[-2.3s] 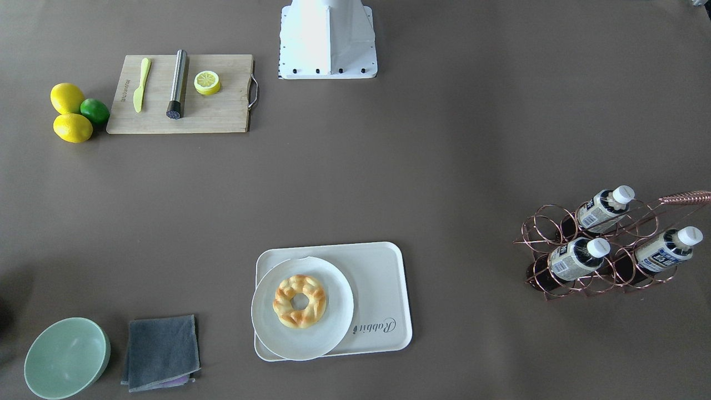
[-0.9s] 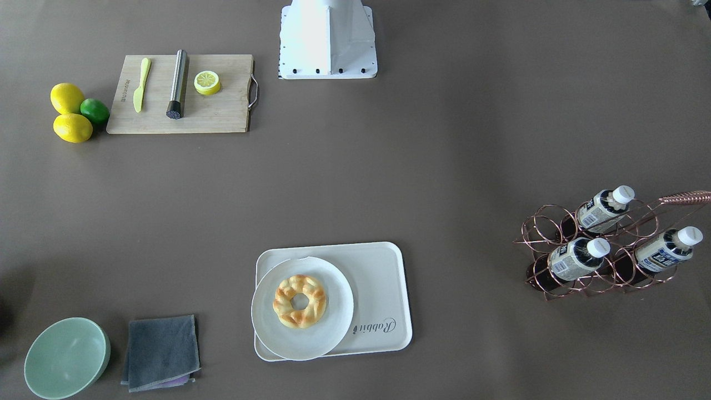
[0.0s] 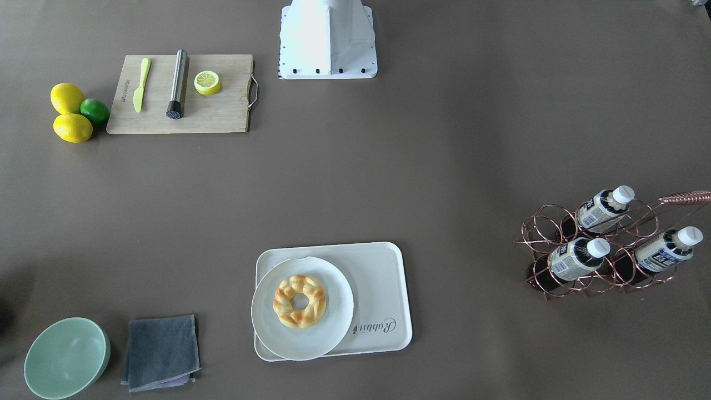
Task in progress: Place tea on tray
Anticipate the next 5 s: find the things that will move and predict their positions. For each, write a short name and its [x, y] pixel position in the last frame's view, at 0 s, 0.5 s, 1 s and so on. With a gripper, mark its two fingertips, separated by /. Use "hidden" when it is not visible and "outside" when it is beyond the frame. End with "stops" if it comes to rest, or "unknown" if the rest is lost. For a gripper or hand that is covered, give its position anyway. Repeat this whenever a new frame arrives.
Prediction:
robot's left gripper: outside outside outside outside outside outside outside outside outside/[686, 140] [703, 169]/[652, 167] [664, 201]/[613, 199]

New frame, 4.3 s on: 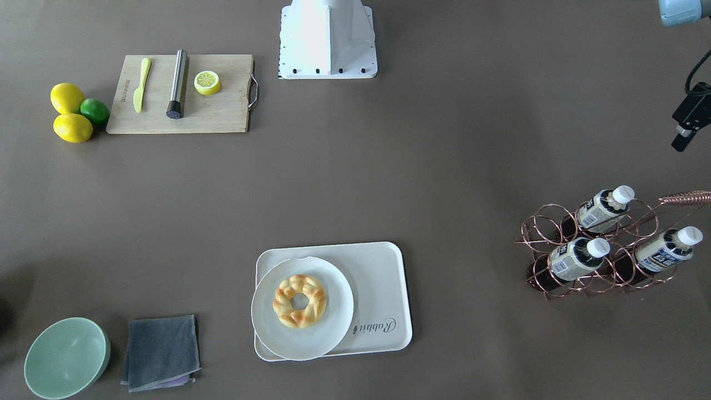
tea bottle with white cap: [595, 212] [595, 212] [595, 212] [595, 212] [594, 212] [592, 212] [585, 210] [591, 192] [607, 164] [600, 142] [508, 142]
copper wire bottle rack: [603, 247] [603, 247] [603, 247] [603, 247] [603, 246] [603, 246] [599, 242] [595, 239] stops
tea bottle with white cap: [655, 256] [655, 256] [655, 256] [655, 255] [655, 254] [655, 253] [649, 245] [645, 239] [644, 235] stops
robot's left gripper: outside/[677, 151] [679, 189]/[628, 187] [659, 203]/[608, 200] [654, 202]/[608, 200] [642, 203]/[601, 201] [620, 202]/[602, 201] [616, 198]/[598, 196] [645, 188]/[627, 185] [678, 149]/[659, 147] [670, 116]/[649, 113] [568, 120]/[547, 119]

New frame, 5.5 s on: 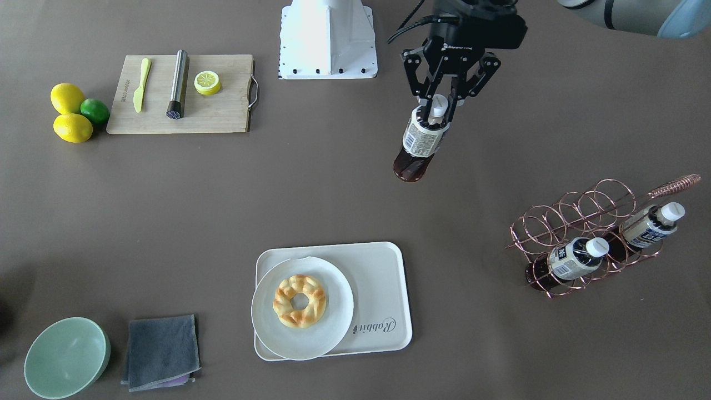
tea bottle with white cap: [421, 141] [363, 143] [343, 145] [334, 145] stops
robot's left gripper: [449, 121]/[429, 120] [377, 127]/[359, 127] [348, 130]/[330, 130] [345, 133]/[328, 133] [343, 132]/[327, 132] [341, 135]/[324, 135] [354, 130]/[312, 130] [420, 128]/[369, 126] [591, 132]/[532, 125] [690, 131]/[626, 122] [699, 131]/[635, 122]
robot's right gripper: outside outside outside outside outside outside outside outside [156, 122]/[104, 134] [287, 100]/[239, 106] [337, 102]/[292, 104]

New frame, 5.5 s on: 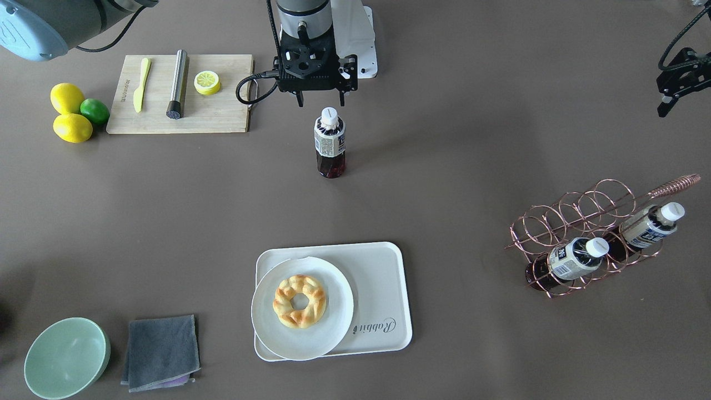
tea bottle with white cap: [330, 143] [330, 143] [331, 145] [332, 146] [340, 179] [349, 213] [359, 241] [370, 269] [374, 282] stops
robot's left gripper: outside/[664, 113] outside/[674, 100] outside/[674, 96] outside/[674, 97] outside/[674, 95] outside/[673, 83] outside/[673, 82] outside/[673, 82] outside/[673, 82] outside/[672, 83] outside/[684, 81]
robot's right gripper: [342, 104]/[302, 105] [343, 110]/[309, 111] [345, 117]/[314, 117] [339, 118]/[323, 119] [336, 133]/[318, 135] [372, 210]/[353, 210] [390, 259]/[370, 259] [390, 265]/[370, 265] [392, 262]/[371, 262] [406, 257]/[362, 257] [322, 254]/[267, 257]

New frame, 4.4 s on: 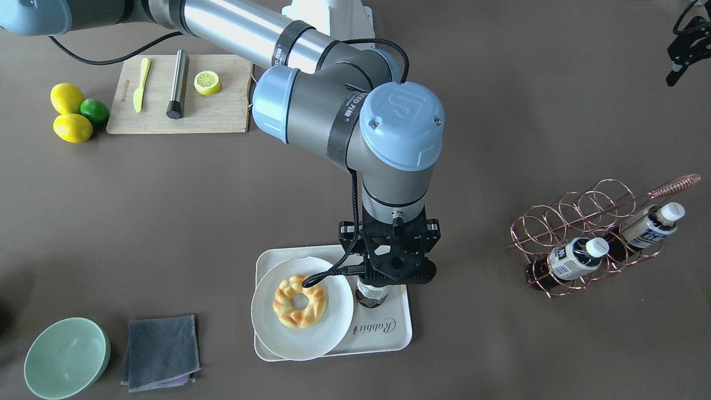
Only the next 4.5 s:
robot's left gripper: outside/[672, 83] outside/[677, 81] outside outside outside outside outside outside stops
robot's right gripper: [401, 259]/[367, 260] [354, 252]/[300, 254] [130, 235]/[66, 246] outside outside outside outside outside stops

